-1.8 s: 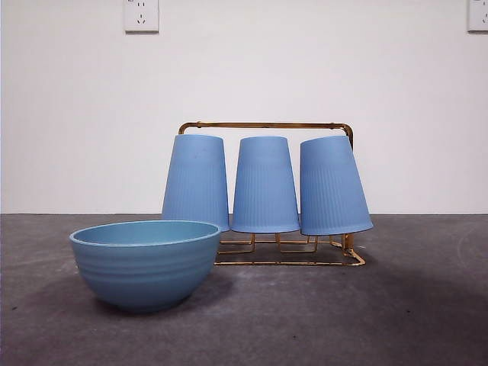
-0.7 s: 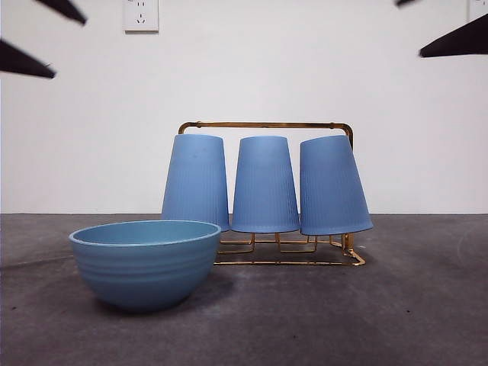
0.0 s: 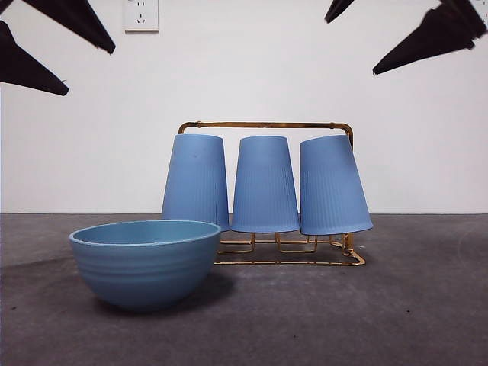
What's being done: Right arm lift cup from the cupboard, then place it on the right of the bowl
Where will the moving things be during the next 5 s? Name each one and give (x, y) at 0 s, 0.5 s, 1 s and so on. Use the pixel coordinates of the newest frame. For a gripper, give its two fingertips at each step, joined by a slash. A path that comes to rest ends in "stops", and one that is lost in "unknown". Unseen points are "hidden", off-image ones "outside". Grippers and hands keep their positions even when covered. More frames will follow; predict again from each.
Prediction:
blue ribbed cup: (333, 188) (333, 188) (333, 188) (331, 188) (335, 156) (322, 64) (314, 12) (290, 114) (236, 134) (233, 120) (233, 108)
left black gripper: (113, 50)/(66, 91) (101, 75)/(50, 104) (101, 75)/(50, 104) (101, 75)/(50, 104) (101, 75)/(50, 104) (101, 75)/(50, 104) (101, 76)/(49, 105) (118, 49)/(70, 103) (136, 8)/(94, 99) (181, 26)/(141, 116) (211, 45)/(183, 111)
right black gripper: (326, 21)/(374, 72) (295, 92)/(347, 105) (293, 132)/(351, 140) (299, 144)/(349, 145) (308, 118)/(353, 117) (315, 72)/(361, 72) outside (316, 34)/(354, 108) (271, 71)/(294, 141) (269, 60)/(289, 129) (268, 48)/(286, 124)

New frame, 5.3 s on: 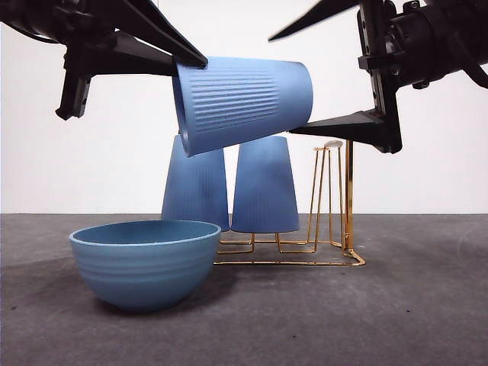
blue ribbed cup: (239, 103) (245, 106) (266, 123) (273, 159) (270, 201) (269, 229) (271, 236) (277, 244) stops
left black gripper: (206, 63)/(200, 70) (222, 57)/(216, 63) (248, 74)/(240, 79) (275, 104)/(265, 106) (283, 151)/(276, 148) (282, 188)/(278, 183) (285, 195)/(280, 189) (296, 202)/(287, 194) outside (64, 75)/(44, 86) (45, 85)/(37, 90)
right black gripper: (268, 40)/(289, 131) (302, 42)/(326, 134) (359, 74)/(374, 128) (378, 100)/(391, 135) (390, 117)/(405, 149) (396, 125)/(412, 156) (396, 126)/(413, 157) (402, 132)/(419, 159) (414, 146)/(435, 163) (404, 107)/(423, 122) (406, 107)/(410, 112)

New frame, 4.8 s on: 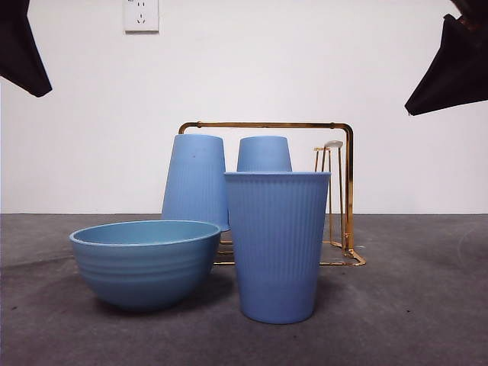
left black gripper: (49, 91)/(40, 95) (39, 76)/(32, 81) outside outside outside outside outside outside outside outside outside
right black gripper: (406, 108)/(411, 114) (406, 105)/(409, 111) (405, 104)/(408, 110) (413, 97)/(416, 103) outside outside outside outside outside outside outside

